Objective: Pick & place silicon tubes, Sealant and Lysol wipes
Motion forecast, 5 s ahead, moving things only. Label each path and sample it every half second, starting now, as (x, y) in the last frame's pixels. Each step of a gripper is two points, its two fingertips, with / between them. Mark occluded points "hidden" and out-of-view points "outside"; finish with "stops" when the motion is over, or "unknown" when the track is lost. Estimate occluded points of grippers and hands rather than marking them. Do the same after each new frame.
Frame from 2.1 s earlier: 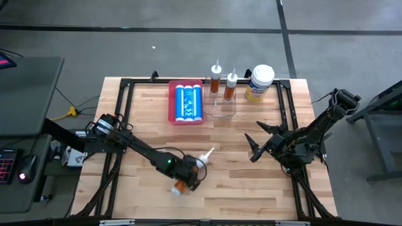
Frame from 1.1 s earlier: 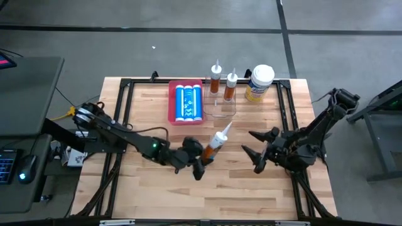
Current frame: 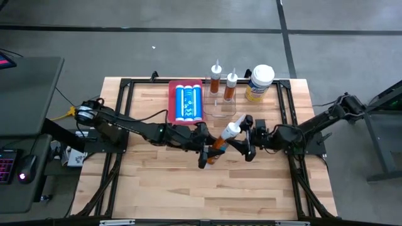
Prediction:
orange sealant tube with white nozzle: (223, 141) (226, 135) (227, 133) (227, 130) (229, 128) (236, 124) (238, 121) (236, 118) (225, 112) (219, 105) (221, 101)
robot's left gripper: (224, 142)/(225, 149) (228, 135)/(229, 142) (230, 132)/(230, 138) (230, 131)/(230, 137) (222, 127)/(227, 138) (201, 113)/(209, 123) (175, 110)/(182, 121) (161, 119)/(161, 130) (153, 122)/(149, 134) (157, 132)/(151, 144) (158, 134)/(153, 146)
robot's right gripper: (226, 139)/(226, 126) (222, 133)/(221, 119) (217, 131)/(217, 118) (216, 124)/(217, 117) (218, 125)/(219, 118) (227, 119)/(230, 113) (226, 118)/(230, 112) (228, 109)/(233, 105) (215, 106)/(221, 101) (209, 97)/(216, 93) (214, 88)/(222, 85)

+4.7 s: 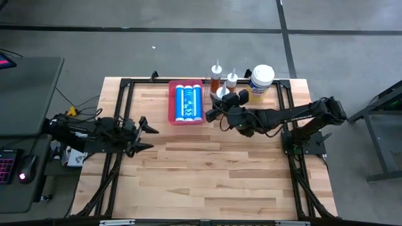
robot's right gripper: (211, 94)/(218, 90) (218, 83)/(225, 80) (221, 84)/(229, 82) (225, 82)/(232, 80) (222, 84)/(230, 83) (217, 86)/(224, 85) (215, 87)/(222, 86) (213, 89)/(220, 88) (212, 91)/(219, 90) (211, 92)/(218, 91) (208, 93)/(220, 90)

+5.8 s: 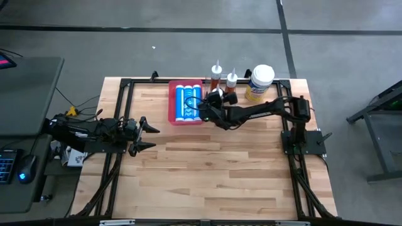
robot's right gripper: (207, 92)/(220, 88) (210, 89)/(223, 86) (208, 85)/(221, 81) (215, 78)/(229, 72) (226, 109)/(232, 98) (245, 120)/(245, 119) (251, 125)/(251, 125) (250, 126)/(250, 126) (248, 128)/(248, 128) (248, 134)/(248, 134) (248, 134)/(248, 134)

